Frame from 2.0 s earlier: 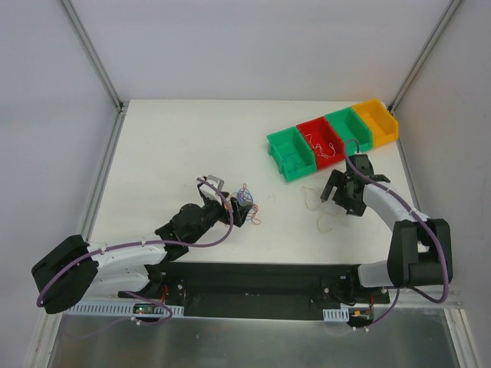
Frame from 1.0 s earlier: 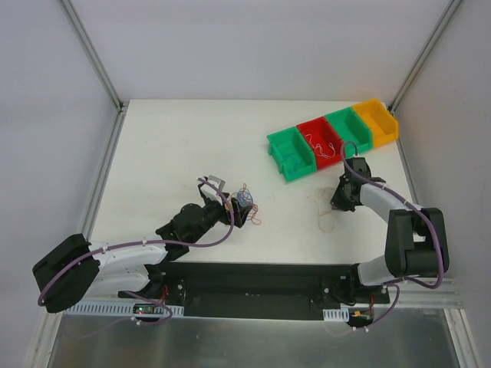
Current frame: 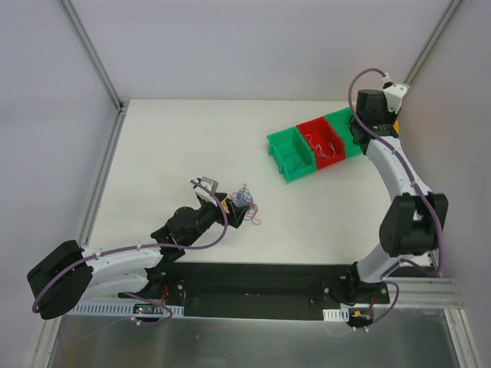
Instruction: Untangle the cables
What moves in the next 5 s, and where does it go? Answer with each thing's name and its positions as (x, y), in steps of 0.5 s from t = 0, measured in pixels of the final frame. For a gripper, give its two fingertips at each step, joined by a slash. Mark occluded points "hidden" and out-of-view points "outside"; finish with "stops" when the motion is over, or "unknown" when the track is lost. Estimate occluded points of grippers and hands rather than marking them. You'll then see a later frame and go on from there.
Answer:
robot's right gripper: (390, 127)/(390, 127) (369, 121)/(369, 121) (352, 131)/(352, 131) (347, 137)/(347, 137) (345, 135)/(351, 137) (346, 121)/(360, 128) (338, 116)/(345, 121) (337, 111)/(345, 118) (339, 99)/(346, 106) (335, 107)/(339, 110) (334, 116)/(334, 116)

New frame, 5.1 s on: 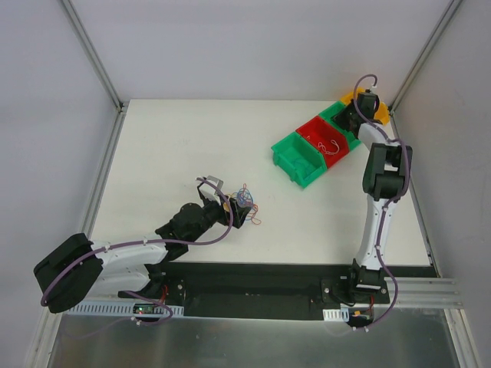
row of joined coloured bins: (332, 135) (332, 135) (328, 138) (320, 144) (315, 148) (319, 146) (323, 143) (321, 143) (314, 145) (306, 147) (306, 147)
thin tan cable: (343, 126) (343, 126) (339, 128) (332, 134) (328, 138) (331, 136) (336, 133) (335, 133) (330, 138) (323, 143) (323, 143)
white cable: (324, 146) (324, 146) (321, 149) (311, 155) (305, 157) (307, 155) (311, 152) (310, 152) (301, 153) (291, 155) (291, 155)
robot's left gripper: (229, 195)/(250, 206) (229, 195)/(250, 206) (229, 195)/(250, 206) (236, 185)/(258, 193) (248, 188)/(259, 189) (260, 179)/(264, 180) (254, 158)/(261, 159) (233, 180)/(252, 182) (215, 208)/(234, 210) (223, 203)/(235, 205) (231, 197)/(242, 200)
robot's right gripper: (333, 118)/(333, 118) (339, 111)/(345, 117) (341, 129)/(347, 134) (331, 139)/(336, 146) (331, 147)/(336, 154) (331, 148)/(337, 154) (327, 150)/(333, 157) (318, 155)/(329, 165) (296, 166)/(304, 175) (283, 164)/(294, 170) (263, 178)/(273, 178)

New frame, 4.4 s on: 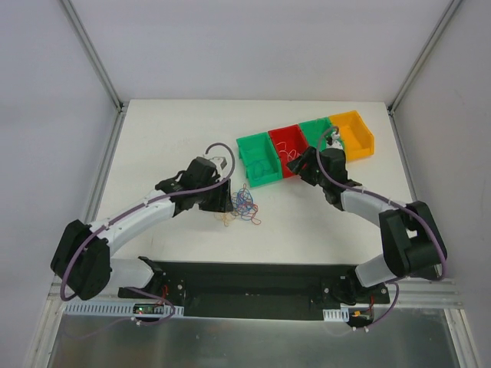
blue cable: (242, 202) (242, 202) (242, 202) (232, 198) (221, 192) (210, 178) (186, 149) (215, 157) (280, 207) (289, 235) (294, 232)
blue cable: (243, 205) (243, 205) (243, 205) (233, 204) (223, 203) (214, 209) (210, 210) (207, 209) (207, 209) hidden hidden
red cable: (248, 206) (248, 206) (248, 206) (238, 202) (228, 201) (219, 208) (216, 210) (215, 209) (215, 209) (215, 209) hidden
yellow cable: (224, 209) (224, 209) (224, 209) (216, 211) (209, 214) (203, 219) (196, 218) (195, 219) (195, 219) (195, 219) hidden
robot's left gripper: (221, 207)/(233, 208) (230, 196)/(241, 200) (237, 200)/(240, 202) (231, 198)/(231, 198) (216, 186)/(217, 186) (207, 171)/(208, 171) (166, 119)/(166, 119) (201, 132)/(201, 132) (276, 199)/(276, 199) (277, 226)/(284, 228) (251, 218)/(268, 229)
robot's right gripper: (287, 164)/(297, 171) (263, 177)/(273, 178) (261, 179)/(271, 180) (257, 179)/(266, 180) (225, 195)/(233, 190) (213, 204)/(223, 199) (211, 205)/(222, 201) (243, 192)/(259, 183) (299, 215)/(317, 215) (298, 237)/(317, 241) (292, 241)/(311, 248)

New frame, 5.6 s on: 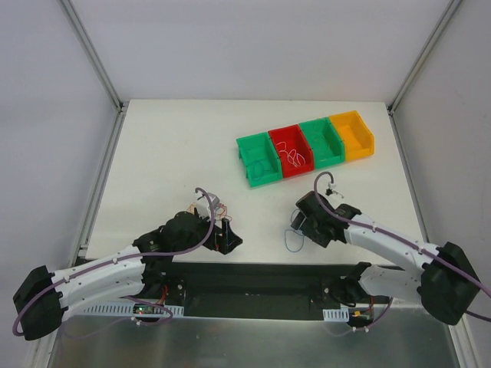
blue cable: (295, 231) (293, 230) (292, 219) (269, 162) (252, 137) (257, 149) (261, 159) (259, 162) hidden hidden hidden
robot's left gripper: (223, 230)/(242, 240) (222, 228)/(240, 239) (221, 228)/(238, 239) (217, 225)/(234, 234) (215, 228)/(233, 236) (214, 227)/(233, 234) (204, 186)/(229, 186) (196, 193)/(219, 190) (178, 211)/(197, 202) (180, 227)/(188, 220) (181, 219)/(189, 212)
robot's right gripper: (296, 227)/(313, 238) (297, 235)/(305, 238) (299, 222)/(299, 222) (270, 158)/(270, 158) (256, 133)/(256, 133) (262, 151)/(262, 151) (265, 154)/(265, 154) (258, 159)/(271, 157) (221, 173)/(233, 163) (191, 199)/(202, 186) (198, 199)/(209, 185)

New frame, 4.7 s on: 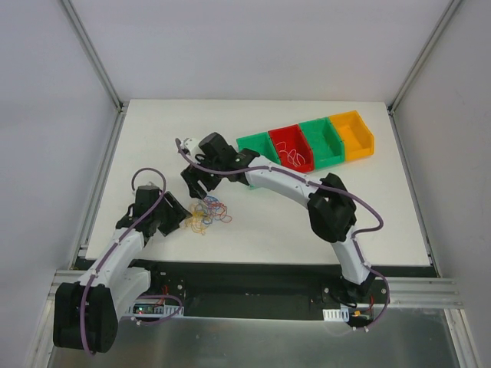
blue cable: (207, 209) (208, 211) (206, 210) (196, 204) (188, 201) (186, 213) (186, 213) (190, 211) (197, 196) (187, 209) (188, 198)
red cable: (215, 209) (216, 210) (215, 211) (212, 209) (207, 208) (202, 216) (202, 216) (203, 217) (205, 213) (196, 224) (189, 213)
yellow cable: (195, 219) (197, 219) (193, 211) (175, 193) (158, 180) (165, 194) (172, 191) (175, 175) (172, 138) (176, 146) (180, 141)
robot's left gripper: (180, 224)/(190, 214) (184, 220)/(187, 218) (184, 202)/(184, 202) (164, 163)/(165, 163) (136, 148)/(137, 148) (151, 161)/(151, 161) (163, 159)/(164, 158) (167, 142)/(168, 142) (139, 93)/(139, 93) (162, 99)/(162, 98) (160, 99)/(160, 99)
robot's right gripper: (192, 195)/(204, 181) (201, 199)/(212, 185) (204, 206)/(213, 194) (204, 204)/(209, 197) (204, 204)/(212, 196) (206, 181)/(218, 168) (180, 196)/(189, 185) (176, 196)/(181, 193) (192, 184)/(194, 184) (195, 177)/(207, 170) (185, 201)/(196, 188)

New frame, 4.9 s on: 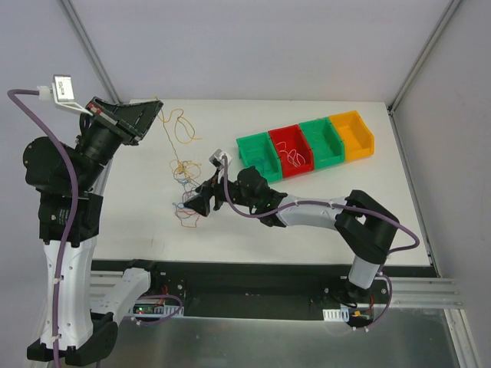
blue cable: (186, 197) (198, 202) (209, 199) (212, 208) (218, 214) (218, 213) (218, 214) (219, 216) stops
red cable: (188, 213) (196, 212) (201, 207) (203, 214) (209, 217) (209, 217) (209, 217) (209, 218) (212, 219) stops
yellow cable: (180, 141) (179, 136) (166, 118) (157, 118) (149, 121) (153, 127) (168, 144) (206, 188) (215, 186) (218, 182) (216, 176)
robot's left gripper: (160, 99)/(161, 99) (161, 95)/(161, 95) (126, 54)/(127, 54) (109, 50)/(110, 50) (97, 49)/(97, 49) (103, 54)/(104, 54) (127, 71)/(128, 71) (168, 173)/(189, 166) (188, 215)/(199, 210) (202, 209)/(209, 205) (227, 206)/(229, 205)
robot's right gripper: (185, 203)/(196, 190) (185, 184)/(193, 179) (210, 179)/(210, 179) (214, 198)/(215, 198) (216, 200)/(234, 191) (167, 186)/(185, 166) (172, 165)/(172, 165) (208, 160)/(208, 160) (211, 145)/(211, 145) (206, 140)/(206, 140) (201, 141)/(201, 141)

